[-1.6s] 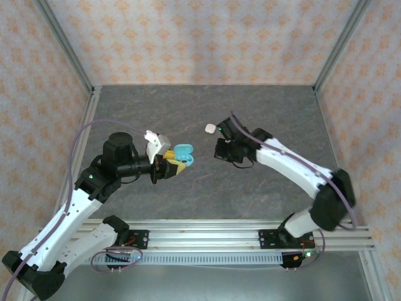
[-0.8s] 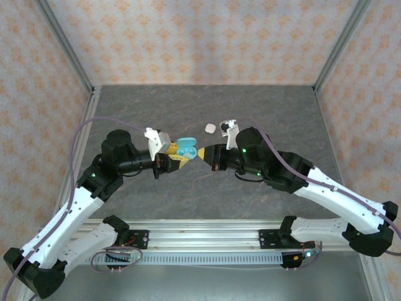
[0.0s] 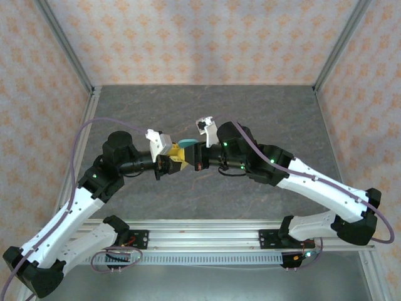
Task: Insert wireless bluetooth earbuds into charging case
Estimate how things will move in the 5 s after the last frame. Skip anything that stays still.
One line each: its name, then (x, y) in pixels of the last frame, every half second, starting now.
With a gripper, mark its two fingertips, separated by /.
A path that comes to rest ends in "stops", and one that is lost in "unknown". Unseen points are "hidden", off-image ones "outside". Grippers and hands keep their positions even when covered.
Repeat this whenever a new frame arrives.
blue charging case: (187, 150) (187, 150) (187, 150) (187, 150) (187, 149) (187, 149) (182, 151) (169, 159) (164, 164) (159, 167) (155, 171)
blue earbud: hidden hidden hidden hidden hidden (182, 152) (178, 154) (165, 163) (160, 168) (157, 171) (153, 175)
robot's left gripper: (185, 151)/(188, 158) (185, 150)/(187, 158) (185, 151)/(188, 158) (185, 151)/(188, 158) (185, 151)/(188, 158) (185, 150)/(188, 157) (179, 152)/(182, 159) (167, 161)/(170, 167) (155, 170)/(159, 176) (151, 175)/(155, 181) (151, 175)/(156, 181)
robot's right gripper: (180, 154)/(181, 154) (180, 155)/(183, 153) (180, 153)/(182, 152) (180, 153)/(183, 151) (180, 153)/(185, 150) (185, 150)/(191, 147) (218, 131)/(226, 130) (199, 141)/(205, 141) (159, 141)/(164, 139) (161, 148)/(165, 146) (162, 146)/(166, 144)

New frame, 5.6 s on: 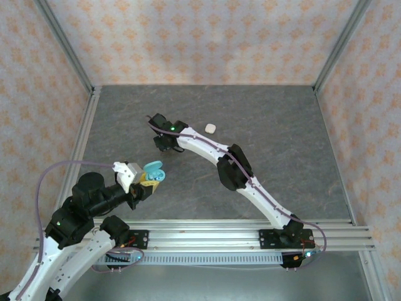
blue charging case: (154, 171) (154, 172) (158, 169) (162, 167) (169, 164) (171, 162) stops
blue earbud: (152, 176) (152, 176) (155, 173) (159, 170) (166, 167) (168, 165) stops
robot's left gripper: (150, 175)/(155, 181) (150, 176)/(154, 182) (151, 174)/(156, 180) (158, 170)/(162, 175) (165, 166)/(169, 172) (168, 165)/(172, 171) stops
robot's right gripper: (161, 146)/(165, 143) (163, 144)/(165, 143) (179, 146)/(180, 146) (203, 153)/(204, 153) (226, 174)/(227, 174) (225, 176)/(231, 175) (221, 173)/(227, 171) (222, 176)/(227, 174) (223, 179)/(228, 177) (227, 181)/(231, 180) (226, 174)/(228, 173)

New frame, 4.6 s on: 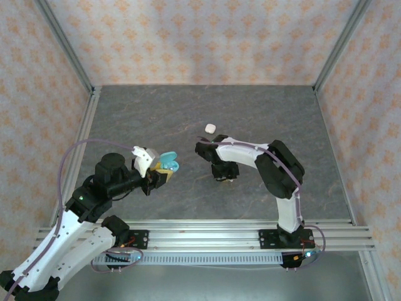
blue charging case: (169, 162) (172, 159) (180, 156) (184, 156) (187, 156) (190, 156) stops
blue earbud: (165, 165) (168, 162) (176, 160) (179, 159) (182, 159) (185, 159) stops
blue earbud: (231, 180) hidden hidden hidden hidden (192, 161) stops
robot's left gripper: (165, 166)/(169, 171) (168, 162)/(173, 167) (177, 159)/(181, 165) (184, 155)/(187, 161) (186, 156)/(189, 163) stops
robot's right gripper: (227, 181)/(231, 180) (223, 169)/(225, 169) (220, 150)/(221, 149) (202, 155)/(202, 155) (195, 158)/(196, 158) (194, 160)/(195, 159) (193, 161)/(195, 159) (194, 161)/(196, 159) (193, 163)/(194, 162) (193, 163)/(196, 161) (192, 163)/(197, 159)

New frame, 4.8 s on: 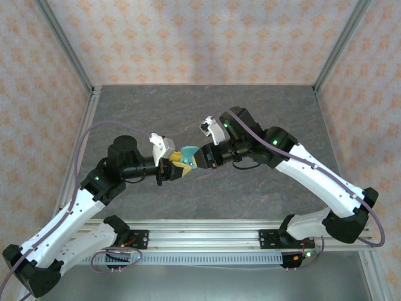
blue charging case: (190, 158) (192, 155) (193, 152) (198, 149) (203, 146) (207, 143) (207, 141) (207, 139) (216, 141) (229, 144) (238, 135)
blue earbud: (193, 164) (195, 161) (197, 157) hidden hidden hidden hidden hidden hidden hidden hidden
robot's left gripper: (187, 159)/(189, 166) (187, 159)/(189, 166) (190, 155)/(192, 161) (202, 152)/(204, 158) (204, 145)/(206, 151) (205, 141)/(208, 147) (203, 139)/(208, 147) (194, 137)/(203, 153) (163, 141)/(179, 157) (150, 153)/(168, 162) (151, 160)/(168, 169)
robot's right gripper: (193, 163)/(196, 160) (193, 160)/(199, 156) (211, 143)/(221, 139) (207, 137)/(217, 136) (210, 143)/(219, 143) (206, 139)/(211, 141) (206, 138)/(209, 140) (208, 136)/(210, 137) (214, 140)/(217, 142) (224, 148)/(227, 150) (239, 129)/(242, 131)

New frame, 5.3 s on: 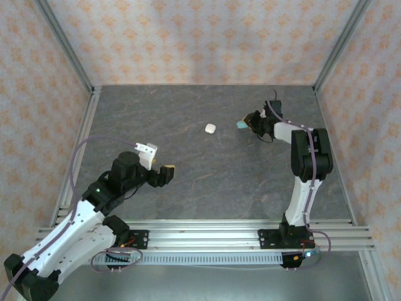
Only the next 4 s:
blue charging case: (242, 124) (248, 129) (252, 133) stops
robot's left gripper: (155, 158)/(172, 167) (162, 156)/(178, 165) (145, 137)/(168, 146) (123, 138)/(147, 140) (119, 148)/(142, 148) (124, 141)/(147, 142) (122, 139)/(144, 139) stops
robot's right gripper: (244, 121)/(247, 123) (252, 129)/(259, 133) (268, 118)/(287, 123) (283, 151)/(306, 157) (277, 148)/(300, 153) (274, 147)/(296, 151) (274, 135)/(296, 138) (273, 138)/(295, 142) (273, 139)/(295, 142)

